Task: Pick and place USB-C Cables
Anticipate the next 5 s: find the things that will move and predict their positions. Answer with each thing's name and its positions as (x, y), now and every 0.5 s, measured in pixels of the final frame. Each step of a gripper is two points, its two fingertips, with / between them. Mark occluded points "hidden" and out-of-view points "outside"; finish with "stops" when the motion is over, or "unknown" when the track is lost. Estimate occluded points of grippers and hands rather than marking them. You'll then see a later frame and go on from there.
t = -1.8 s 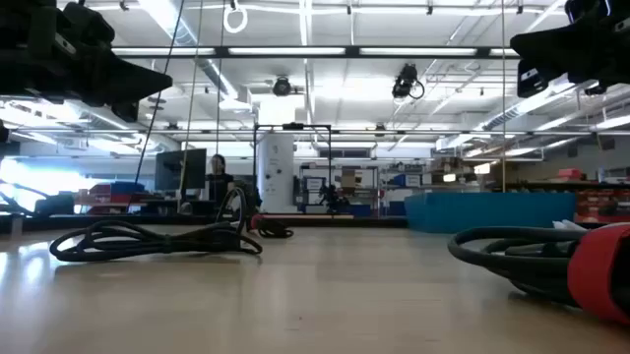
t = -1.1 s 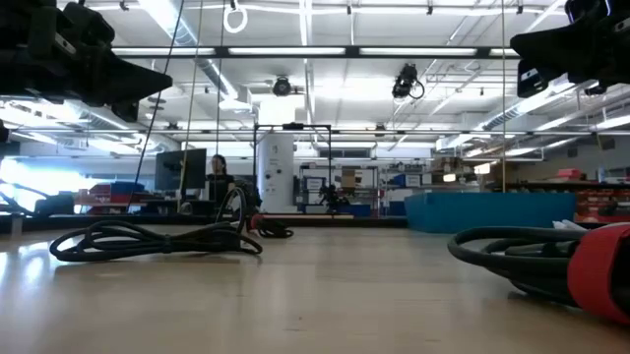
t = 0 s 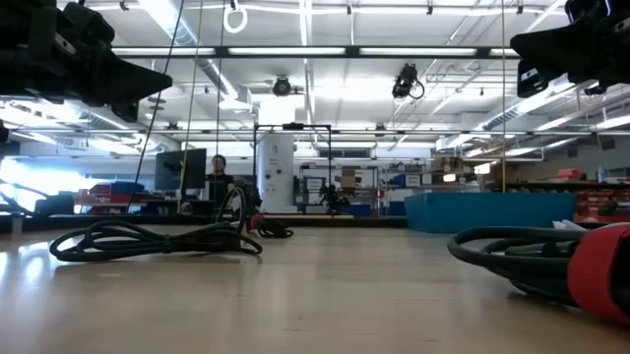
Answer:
robot's left gripper: (171, 83)/(171, 82) (171, 80)/(171, 79) (171, 52)/(171, 51) (175, 48)/(172, 41) (212, 70)/(206, 64) (248, 151)/(228, 163) (278, 173)/(247, 187) (279, 186)/(255, 195) (279, 186)/(257, 195) (266, 191)/(242, 198) (262, 228)/(238, 236)
robot's right gripper: (514, 42)/(513, 43) (514, 42)/(513, 43) (514, 42)/(513, 43) (516, 18)/(515, 19) outside outside (507, 7)/(496, 20) (508, 2)/(497, 16) outside/(497, 14) outside/(498, 12) outside/(500, 8)

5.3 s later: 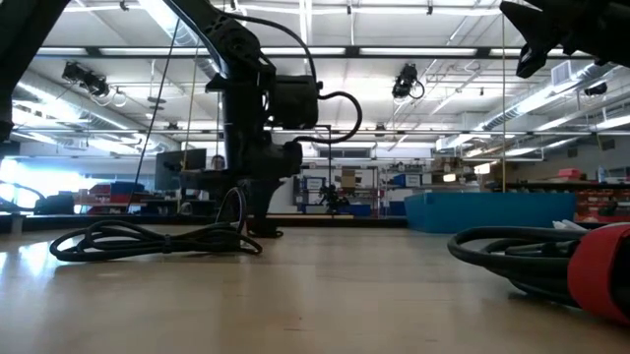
thin black cable with red strap: (256, 227) (293, 195) (402, 80) (431, 71) (438, 65) (439, 69) (435, 76) (432, 87) (446, 108) (472, 135) (480, 162)
robot's left gripper: (259, 229)/(240, 235) (299, 196)/(295, 198) (406, 83)/(407, 83) (436, 72)/(438, 70) (446, 64)/(448, 61) (444, 78)/(446, 74) (445, 77)/(447, 73) (427, 79)/(429, 75) (374, 70)/(377, 62) (340, 95)/(341, 88) (320, 102)/(318, 94)
robot's right gripper: outside/(501, 6) outside/(499, 8) outside outside (490, 18)/(486, 27) (454, 30)/(454, 39) (422, 46)/(429, 62) (425, 52)/(426, 53) (432, 85)/(433, 85) (448, 138)/(449, 137) (450, 173)/(450, 172)

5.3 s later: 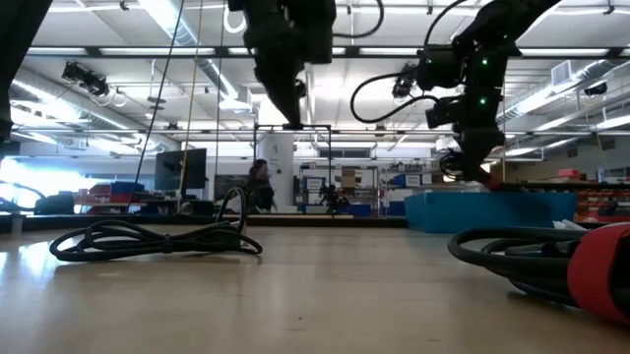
thin black cable with red strap: (484, 178) (494, 188) hidden hidden hidden hidden hidden hidden hidden hidden hidden
white cable bundle: (581, 231) (581, 231) (581, 231) (581, 231) (581, 231) (581, 231) (551, 213) (515, 190) (485, 171) hidden hidden
robot's left gripper: (296, 131)/(293, 123) (273, 150)/(269, 142) (302, 145)/(298, 138) (367, 108)/(362, 103) (334, 135)/(328, 132) (328, 137)/(323, 134) (324, 138)/(318, 134) (301, 148)/(296, 143) (305, 144)/(303, 139) (302, 136)/(299, 128) (243, 122)/(243, 112)
robot's right gripper: (465, 180)/(465, 179) (482, 195)/(480, 193) (487, 172)/(482, 167) (530, 107)/(516, 123) outside/(569, 155) outside/(567, 212) outside/(578, 245) (519, 193)/(512, 191) (477, 172)/(475, 171) (488, 192)/(486, 190) (467, 192)/(465, 185)

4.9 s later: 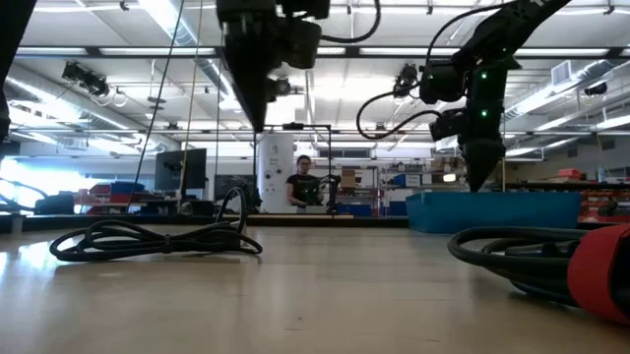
looped black cable with black tie: (160, 238) (160, 238) (160, 238) (160, 238) (160, 238) (250, 181) (388, 47) (389, 59) (384, 63) (386, 61) (416, 114)
robot's left gripper: (258, 131)/(257, 122) (230, 102)/(231, 90) (206, 140)/(213, 120) (189, 190)/(185, 195) (195, 251)/(189, 260) (244, 240)/(245, 241) (395, 49)/(400, 44) (400, 54)/(405, 49) (400, 54)/(405, 48) (400, 54)/(407, 46) (364, 2)/outside
robot's right gripper: (472, 193)/(470, 185) (451, 167)/(447, 165) (440, 86)/(430, 102) (457, 6)/(434, 36) outside/(438, 32) (466, 17)/(441, 47) outside/(425, 13) outside/(393, 22) (398, 29)/(389, 42) (395, 50)/(394, 51) (416, 98)/(416, 98)

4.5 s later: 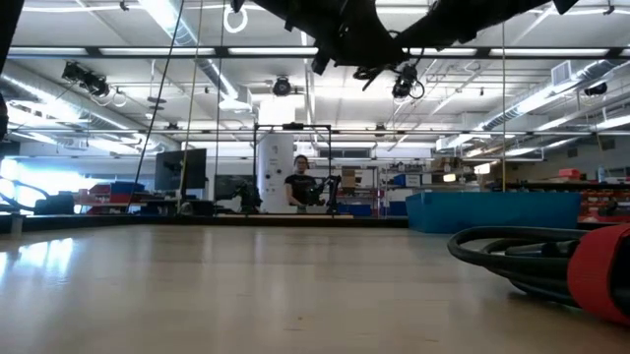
looped black cable with black tie: (386, 61) (416, 114) (449, 151) (475, 183) (476, 192) hidden hidden hidden hidden hidden hidden
robot's left gripper: (400, 54)/(407, 46) (364, 2)/outside (293, 41)/(298, 19) (167, 31)/outside (64, 11)/outside outside outside outside outside outside outside
robot's right gripper: (395, 50)/(394, 51) (416, 98)/(416, 98) (458, 140)/(459, 139) (467, 171)/(468, 170) (463, 178)/(470, 172) (438, 146)/(446, 146) (426, 68)/(423, 87) (432, 54)/(423, 78) (430, 51)/(421, 75) (433, 43)/(422, 70) (438, 36)/(424, 64)

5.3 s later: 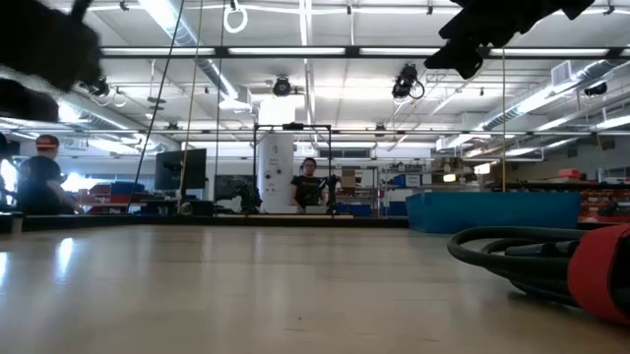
tightly bundled black cable: hidden (212, 94) (377, 41) (380, 49) (382, 57) (393, 80) (425, 127) (462, 167) (472, 184) hidden hidden
robot's left gripper: outside (249, 93)/(249, 91) (395, 25)/(396, 23) (404, 27)/(405, 24) (400, 34)/(402, 31) (385, 57)/(392, 49) (371, 69)/(382, 61) (383, 51)/(394, 40) (385, 46)/(397, 33) stops
robot's right gripper: (441, 34)/(426, 63) (443, 59)/(430, 79) (455, 21)/(429, 46) outside/(398, 18) (393, 14)/(384, 28) (395, 47)/(394, 48) (427, 117)/(426, 117) (460, 156)/(460, 155) (468, 192)/(468, 190) (457, 183)/(458, 175) (448, 133)/(450, 135)

